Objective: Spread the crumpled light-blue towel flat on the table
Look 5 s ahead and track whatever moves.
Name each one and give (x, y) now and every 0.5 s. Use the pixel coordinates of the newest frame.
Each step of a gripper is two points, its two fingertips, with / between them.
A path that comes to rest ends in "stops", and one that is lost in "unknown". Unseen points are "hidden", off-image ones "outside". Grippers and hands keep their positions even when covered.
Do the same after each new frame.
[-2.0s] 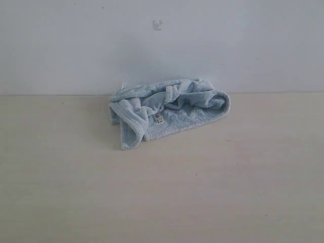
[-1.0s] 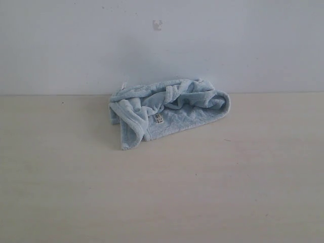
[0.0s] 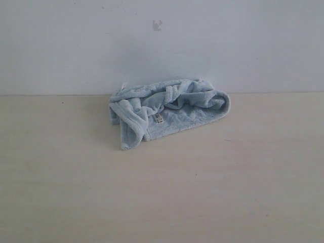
light-blue towel: (165, 109) (165, 109) (165, 109) (165, 109) (165, 109) (165, 110) (170, 113) (190, 131) (201, 143) (204, 146) (203, 146)
robot's right gripper: outside (320, 144)/(321, 144) (268, 99)/(282, 96) (215, 80)/(234, 79) (215, 107)/(231, 101) (226, 105)/(227, 105) (232, 99)/(233, 98) (260, 130)/(261, 129) (278, 150)/(278, 150) (280, 148)/(281, 148) (275, 147)/(276, 146)

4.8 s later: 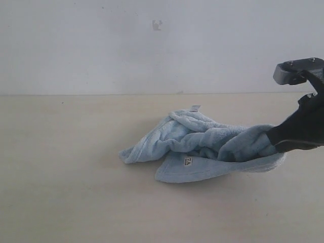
light-blue towel: (203, 146) (203, 146) (203, 146) (203, 146) (203, 146) (203, 145) (203, 145) (203, 145) (201, 146) (195, 149) (192, 150)
robot's left gripper: outside (66, 90)/(79, 79) (151, 84)/(159, 74) (152, 107)/(157, 96) (164, 110)/(170, 101) (174, 119)/(183, 112) (171, 117)/(182, 110) (173, 117)/(181, 114) (173, 113)/(173, 113) (151, 124)/(152, 124) (132, 119)/(144, 117)
robot's right gripper: (277, 146)/(277, 146) (270, 145)/(271, 144) (268, 140)/(268, 139) (264, 138)/(265, 138) (264, 138)/(265, 138) (264, 138)/(264, 138) (263, 137)/(263, 137) (263, 137)/(263, 137) (262, 138)/(263, 138) (227, 155)/(227, 155) (226, 154)/(227, 154)

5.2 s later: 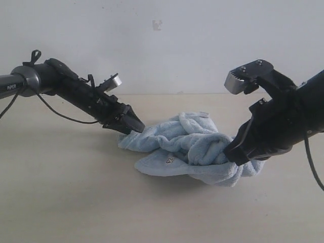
light-blue towel: (192, 150) (190, 151) (166, 167) (141, 183) (131, 193) (131, 193) (131, 193) (131, 193) (131, 193) (133, 193) (135, 193)
robot's left gripper: (133, 130)/(145, 129) (137, 143)/(139, 143) (65, 135)/(66, 135) outside (10, 161)/(17, 158) outside/(16, 148) outside outside outside outside/(18, 181) outside/(20, 177)
robot's right gripper: (226, 154)/(227, 154) (226, 155)/(227, 154) (242, 159)/(242, 158) (279, 152)/(279, 152) (230, 180)/(249, 164) (227, 168)/(244, 156) (227, 166)/(243, 154) (227, 165)/(243, 153) (226, 162)/(243, 150) (226, 160)/(243, 148) (226, 160)/(243, 148)

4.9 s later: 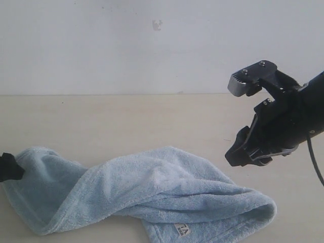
light-blue towel: (135, 193) (136, 194) (134, 183) (121, 177) (117, 179) (117, 180) (115, 178) (108, 187) (100, 198) (96, 202) (96, 204)
robot's left gripper: outside/(20, 177) outside/(19, 181) (28, 133)/(29, 132) outside outside outside outside outside outside outside outside
robot's right gripper: (226, 160)/(243, 148) (226, 160)/(243, 148) (226, 160)/(243, 148) (212, 155)/(227, 147) (193, 163)/(206, 156) (201, 170)/(206, 168) (182, 157)/(183, 157) (237, 210)/(237, 209) outside outside/(287, 217) (249, 237)/(270, 222)

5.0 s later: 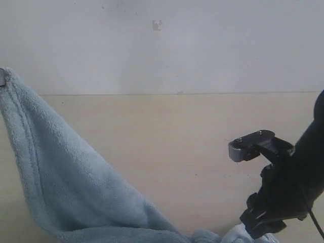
light-blue towel: (96, 204) (96, 205) (96, 205) (96, 205) (96, 205) (96, 205) (97, 205) (122, 210) (156, 220) (163, 228) (168, 228)
robot's right gripper: (249, 237)/(270, 222) (244, 234)/(263, 220) (252, 238)/(259, 232) (250, 200)/(250, 200) (242, 224)/(261, 212) outside/(261, 227) (252, 237)/(254, 235) (261, 181)/(263, 179) outside outside outside

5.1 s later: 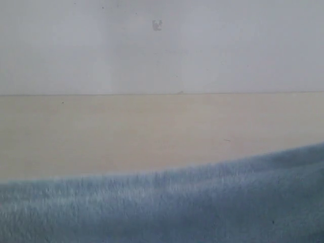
light-blue towel: (170, 228) (167, 223) (167, 223) (165, 199) (161, 180) (158, 177) stops
robot's left gripper: outside outside outside outside outside outside/(4, 89) outside outside/(2, 175) (9, 165)/(11, 165) (17, 153)/(20, 153) (19, 152)/(22, 151)
robot's right gripper: outside outside outside (321, 105)/(323, 104) (292, 84)/(294, 84) (275, 81)/(296, 77) (302, 96)/(303, 96) (311, 113)/(311, 113) (284, 112)/(284, 112) (208, 102)/(208, 102) (195, 123)/(195, 123)

